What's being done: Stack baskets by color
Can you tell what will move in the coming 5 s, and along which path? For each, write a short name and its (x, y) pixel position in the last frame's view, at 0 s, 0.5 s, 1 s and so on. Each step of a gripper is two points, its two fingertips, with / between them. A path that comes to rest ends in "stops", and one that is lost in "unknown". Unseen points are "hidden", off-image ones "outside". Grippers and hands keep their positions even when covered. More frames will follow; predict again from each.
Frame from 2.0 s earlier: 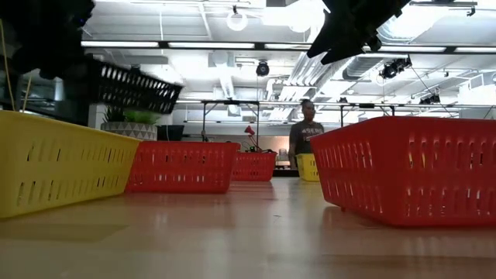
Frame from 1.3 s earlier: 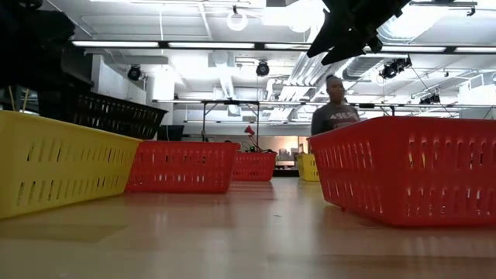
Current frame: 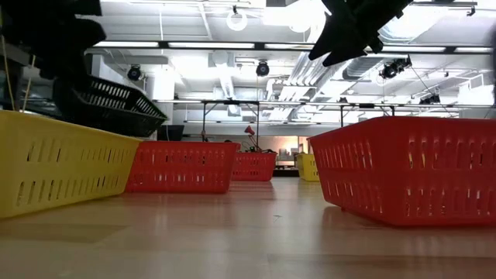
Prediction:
black plastic basket: (110, 107) (109, 114) (109, 126) (109, 128) (96, 134) (93, 135) (93, 135) (95, 146) hidden hidden hidden
robot's left gripper: (87, 85)/(87, 85) (80, 98)/(80, 98) (82, 112)/(82, 112) (87, 109)/(90, 109) (94, 87)/(103, 88) (103, 85)/(104, 86) (100, 102)/(100, 102) (99, 119)/(99, 119) (129, 66)/(129, 66) (179, 3)/(179, 3) (180, 9)/(180, 9)

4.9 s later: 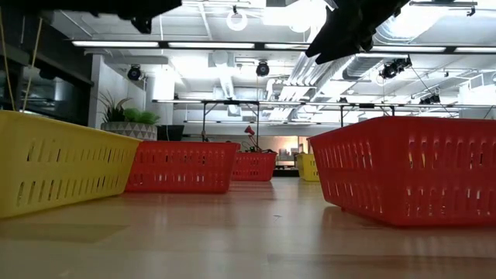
red plastic basket: (247, 167) (247, 167) (247, 167) (247, 167) (247, 167) (247, 167) (247, 167) (247, 167) (247, 167) (247, 167) (241, 156)
robot's left gripper: (181, 1)/(181, 1) (177, 46)/(177, 46) (177, 49)/(177, 49) (177, 49)/(177, 49) (177, 50)/(177, 50) (177, 54)/(177, 54) (177, 50)/(177, 50) (177, 50)/(177, 50) (176, 44)/(176, 44) stops
robot's right gripper: (307, 55)/(316, 62) (306, 53)/(314, 61) (305, 51)/(311, 59) (276, 48)/(280, 58) (249, 118)/(257, 118) (244, 136)/(251, 134) (246, 137)/(252, 136) (246, 137)/(253, 136) (245, 136)/(251, 136) (247, 154)/(254, 150) (253, 166)/(257, 163)

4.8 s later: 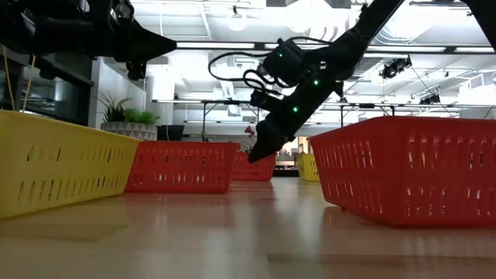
red plastic basket: (178, 167) (178, 167) (178, 167) (180, 167) (182, 167) (197, 167) (213, 167) stops
red plastic basket: (247, 167) (232, 139) (217, 112) (205, 108) (194, 120) (202, 135) (213, 151) (215, 163) stops
robot's right gripper: (250, 161)/(257, 157) (252, 155)/(252, 155) (236, 113)/(236, 113) (208, 106)/(208, 106) (209, 108)/(209, 108) (232, 133)/(232, 133) (232, 138)/(232, 137) (244, 103)/(246, 98) (296, 96)/(298, 101) (295, 60)/(295, 72) (297, 59)/(296, 73)

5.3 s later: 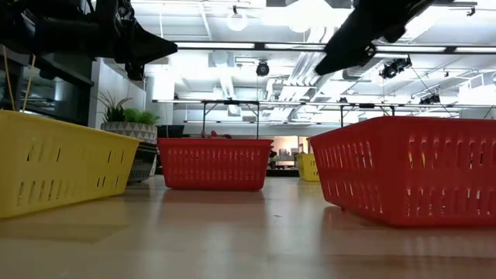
red plastic basket: (215, 166) (215, 166) (215, 166) (215, 166) (215, 166) (215, 166) (219, 166) (238, 165) (246, 164) stops
red plastic basket: (215, 163) (215, 163) (215, 163) (215, 163) (215, 163) (215, 163) (219, 162) (238, 161) (246, 161) stops
red plastic basket: (415, 170) (415, 170) (415, 170) (407, 165) (400, 160) (309, 125) (222, 98) (237, 131) (246, 140) stops
robot's right gripper: (325, 55)/(318, 72) (362, 41)/(346, 66) (390, 73)/(366, 100) (399, 178)/(371, 174) (378, 153)/(376, 152) (271, 39)/(271, 39) (232, 88)/(232, 88) (250, 119)/(250, 119) (258, 103)/(257, 105) (255, 83)/(256, 84) (245, 96)/(245, 96)

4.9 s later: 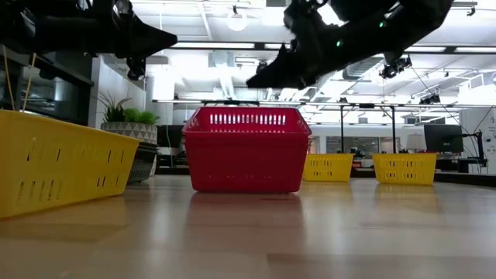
red plastic basket: (246, 140) (246, 153) (246, 158) stops
robot's left gripper: (177, 40)/(177, 40) (177, 40)/(177, 40) (177, 41)/(177, 41) (177, 43)/(177, 43) (177, 43)/(177, 43) (177, 43)/(177, 43) (176, 49)/(176, 49) (183, 59)/(182, 58) (194, 53)/(193, 49) (188, 70)/(185, 68) (159, 89)/(150, 83)
robot's right gripper: (247, 85)/(247, 85) (243, 115)/(243, 115) (283, 67)/(283, 67) (308, 27)/(308, 27) (305, 49)/(305, 50) (316, 126)/(322, 123) (329, 138)/(333, 134) (331, 144)/(334, 139) (335, 121)/(337, 119) (336, 94)/(336, 94) (336, 94)/(336, 94)

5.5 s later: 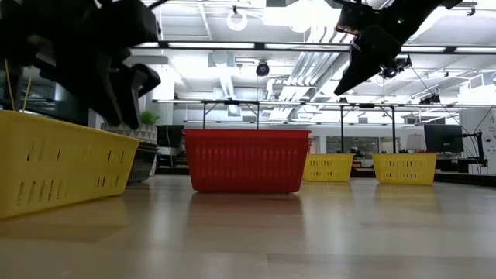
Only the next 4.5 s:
yellow plastic basket: (56, 163) (56, 163) (57, 150) (59, 118) (107, 43) (198, 4) (261, 43) (299, 96) (311, 124) (306, 136)
yellow plastic basket: (325, 167) (325, 167) (325, 167) (325, 167) (325, 167) (325, 167) (325, 167) (325, 167) (320, 167) (312, 167)
robot's left gripper: (137, 125)/(121, 123) (130, 149)/(113, 148) (115, 165)/(95, 166) (109, 161)/(107, 161) outside outside (243, 45)/(243, 45) (286, 80)/(286, 80) (307, 102)/(307, 102) (310, 114)/(310, 114)
robot's right gripper: (336, 94)/(336, 94) (336, 94)/(336, 94) (336, 93)/(336, 93) (335, 93)/(335, 93) (335, 91)/(335, 91) (343, 57)/(343, 57) (343, 54)/(343, 54) (339, 53)/(339, 53) stops

